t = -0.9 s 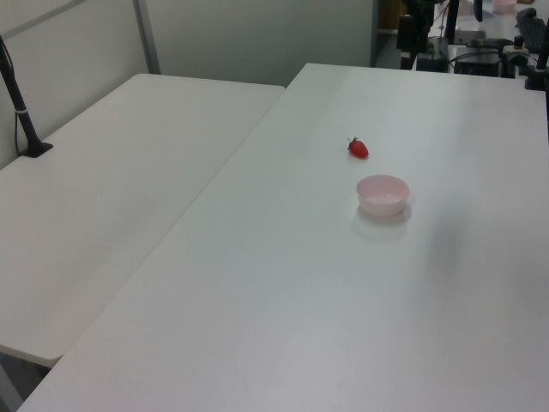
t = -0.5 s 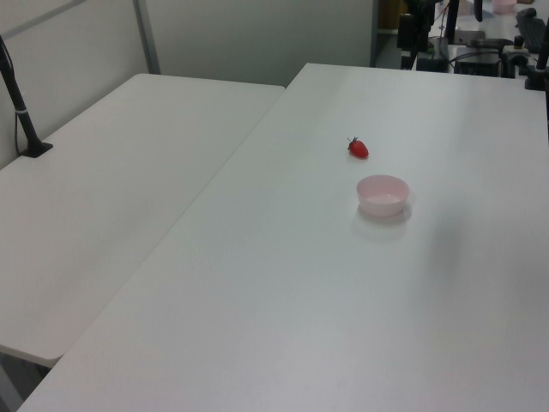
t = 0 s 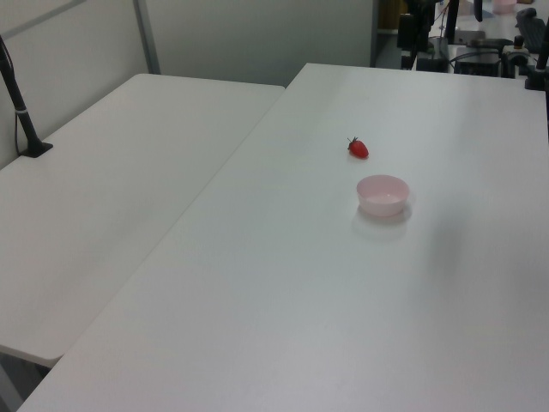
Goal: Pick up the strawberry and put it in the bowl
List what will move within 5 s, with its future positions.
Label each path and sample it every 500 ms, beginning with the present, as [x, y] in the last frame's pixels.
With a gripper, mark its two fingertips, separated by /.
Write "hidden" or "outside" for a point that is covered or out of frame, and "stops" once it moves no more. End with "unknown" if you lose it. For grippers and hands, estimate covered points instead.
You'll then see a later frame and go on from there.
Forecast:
red strawberry: [358, 149] [358, 149] [358, 149] [358, 149] [358, 149] [358, 149] [358, 149] [358, 149] [359, 148] [361, 139] [365, 138]
gripper: [421, 52]/[407, 67] [421, 52]/[407, 68] [417, 56]/[402, 71] [402, 70]/[384, 85] [390, 93]/[370, 105] [374, 125]/[354, 134] [369, 140]/[351, 149] [365, 143]/[349, 151] [363, 143]/[353, 149] [362, 135]/[353, 142] [364, 128]/[357, 137]

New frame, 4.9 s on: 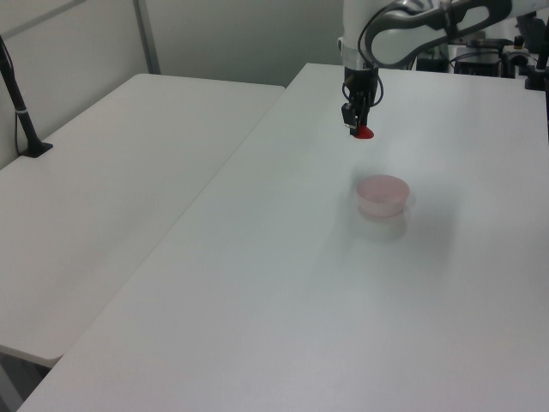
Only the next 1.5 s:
red strawberry: [362, 132] [377, 161] [383, 178] [389, 195]
gripper: [362, 126]/[355, 135] [374, 155]/[370, 165] [380, 173]/[377, 183] [384, 168]/[377, 188]

